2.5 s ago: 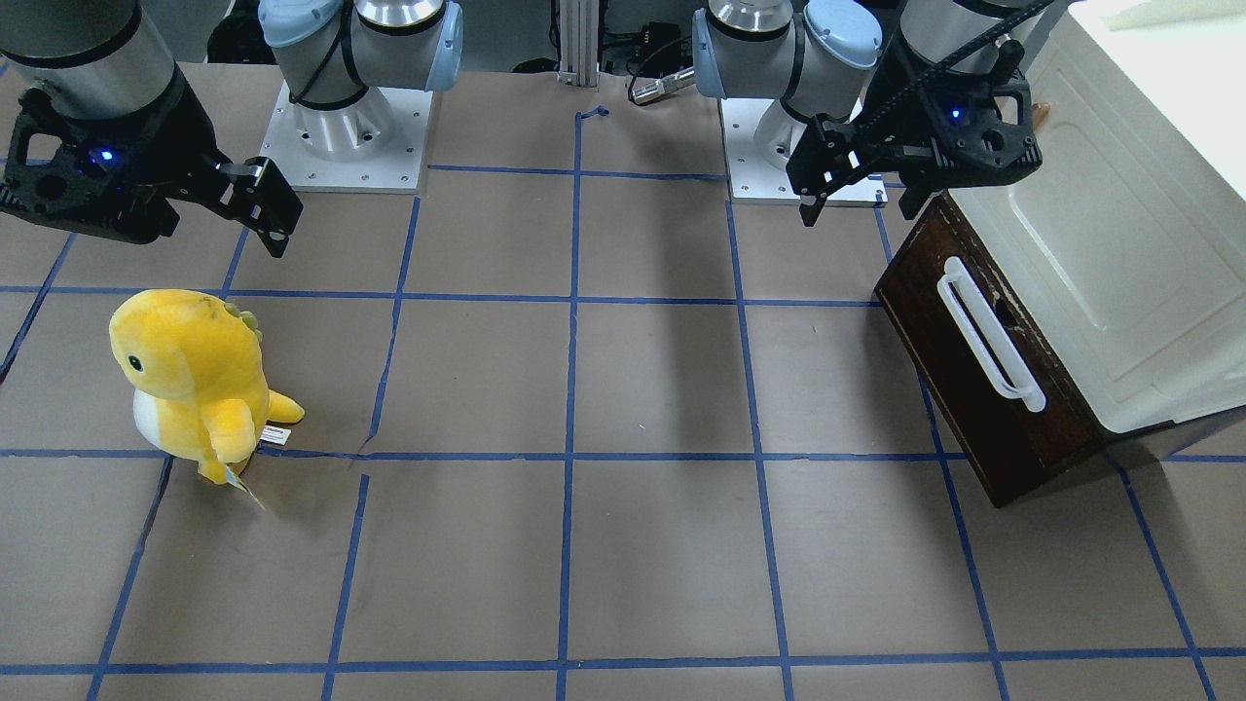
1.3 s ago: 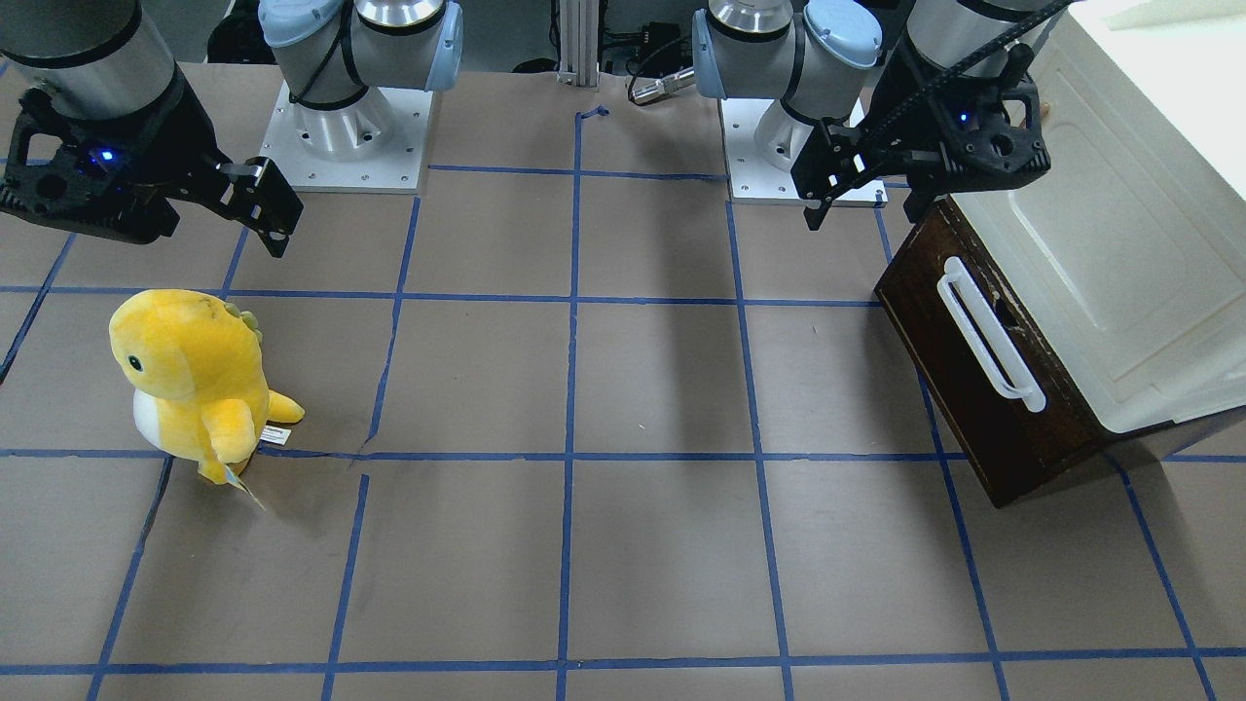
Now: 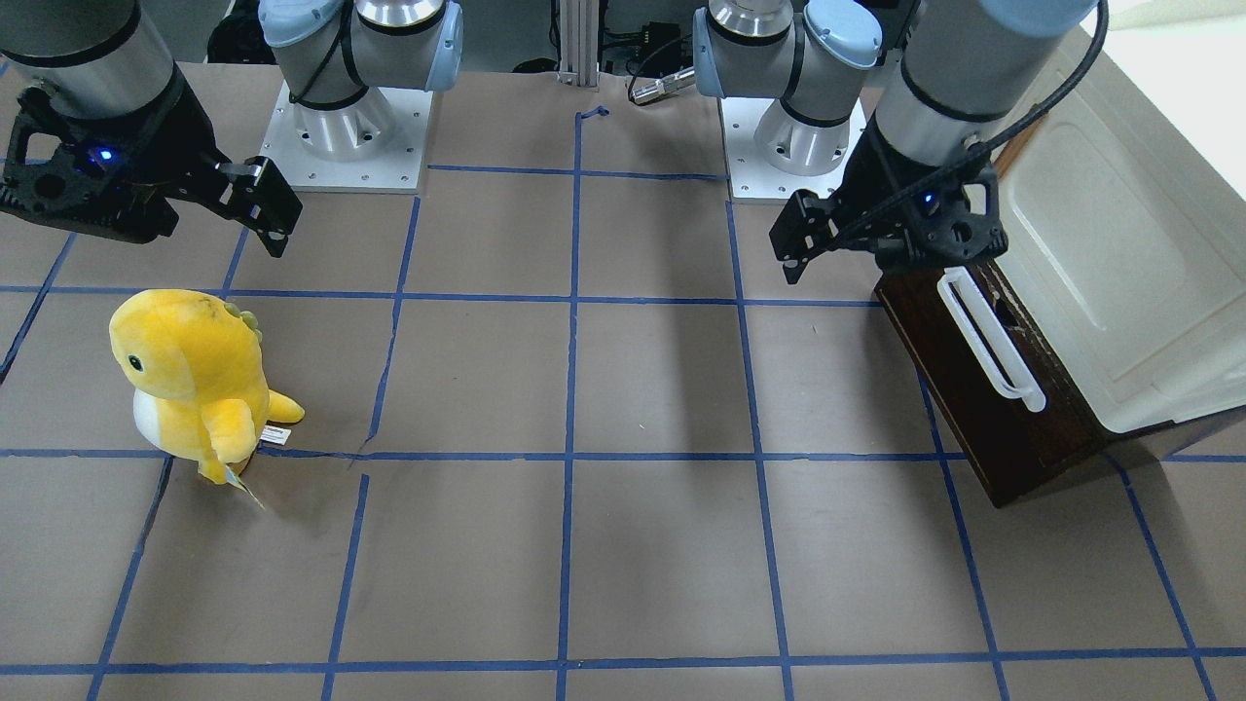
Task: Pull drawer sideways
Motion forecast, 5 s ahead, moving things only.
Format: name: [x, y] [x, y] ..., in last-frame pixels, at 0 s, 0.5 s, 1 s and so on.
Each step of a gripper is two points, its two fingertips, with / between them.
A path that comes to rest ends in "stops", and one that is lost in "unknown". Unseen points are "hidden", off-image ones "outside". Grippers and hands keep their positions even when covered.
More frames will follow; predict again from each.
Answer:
robot's left gripper: [881, 263]/[795, 274] [876, 328]/[796, 345] [902, 343]/[826, 363] [973, 330]/[900, 346] [985, 334]/[919, 348] [983, 343]/[928, 356] [999, 340]/[946, 354] [1006, 338]/[962, 351] [997, 341]/[982, 346] [992, 343]/[978, 348] [982, 346]/[968, 351]

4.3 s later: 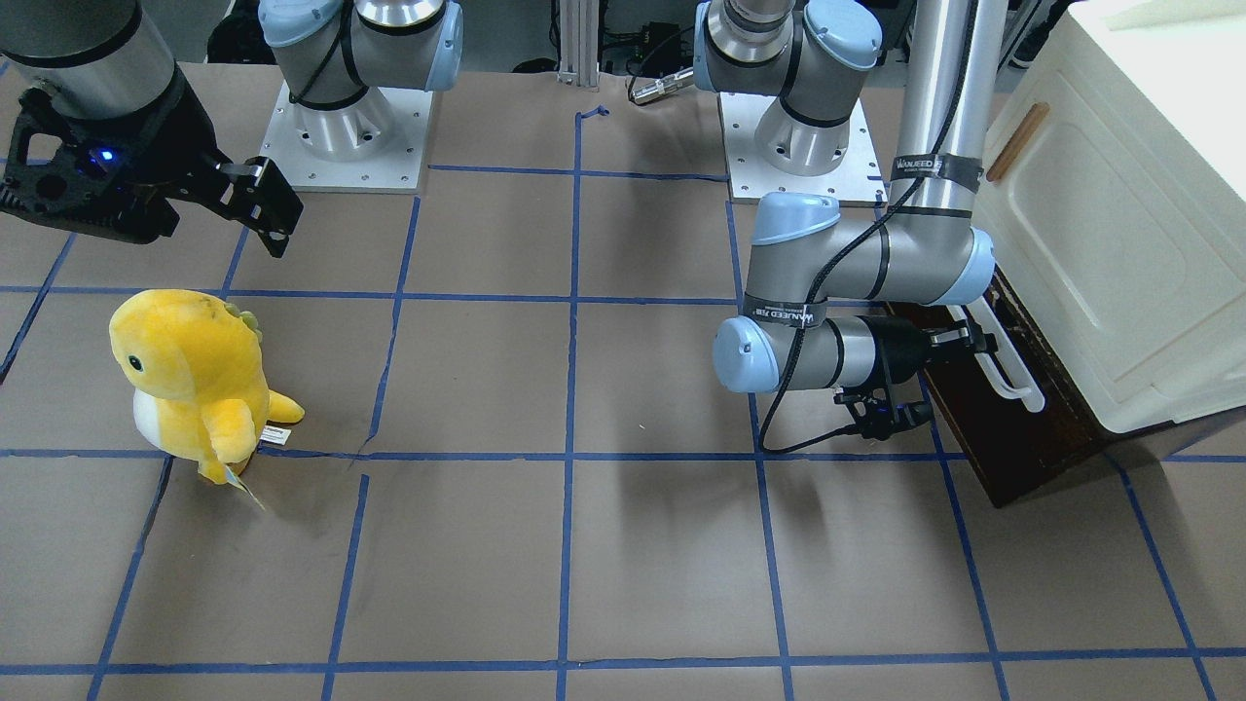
dark brown drawer with white handle: [1051, 339] [1042, 340] [1033, 342] [1023, 343] [1012, 345] [1001, 347] [994, 348] [987, 350] [981, 350] [976, 350] [970, 352]
robot's left gripper: [994, 343]/[979, 348] [987, 345]/[972, 350] [973, 348]/[959, 352] [960, 350]/[947, 355] [943, 352]/[930, 357] [934, 352]/[921, 357] [929, 361]/[916, 365] [918, 364]/[905, 368] [906, 365]/[894, 368] [903, 366]/[891, 369] [917, 354]/[874, 367]

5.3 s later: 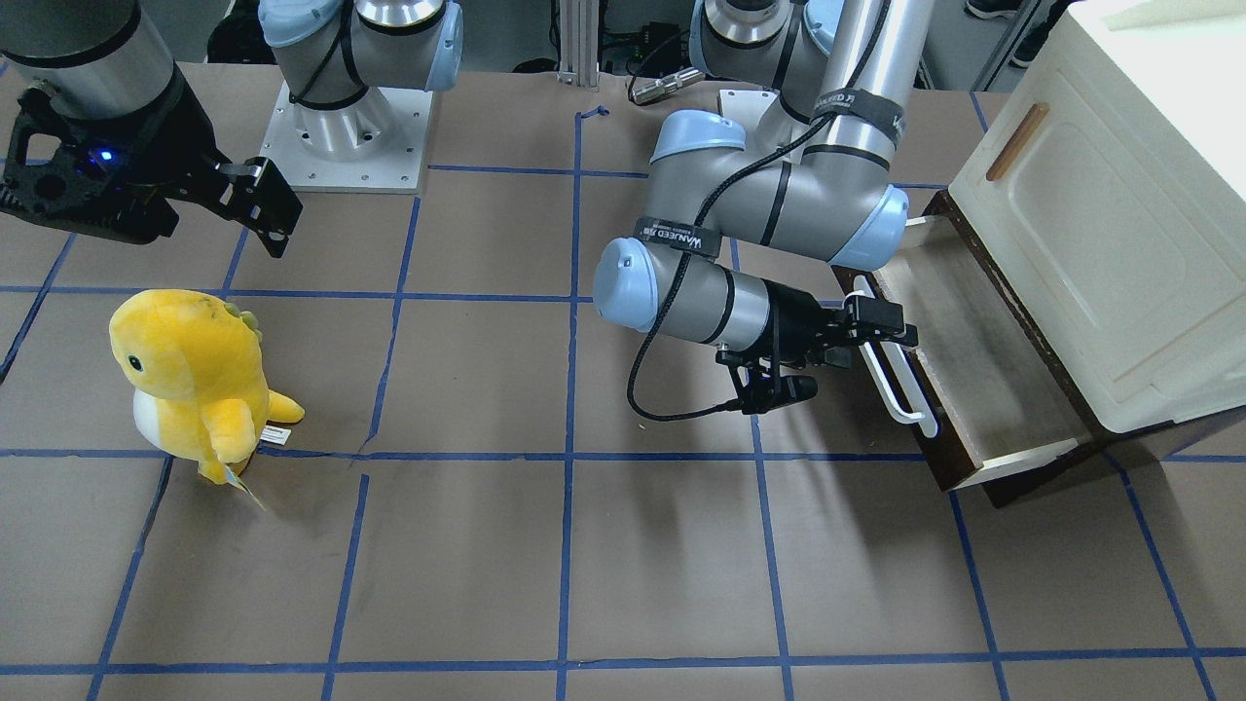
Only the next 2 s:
robot's left gripper: [915, 338]/[853, 360] [891, 314]/[810, 334] [853, 264]/[764, 279] [868, 233]/[777, 238] [897, 225]/[804, 228]

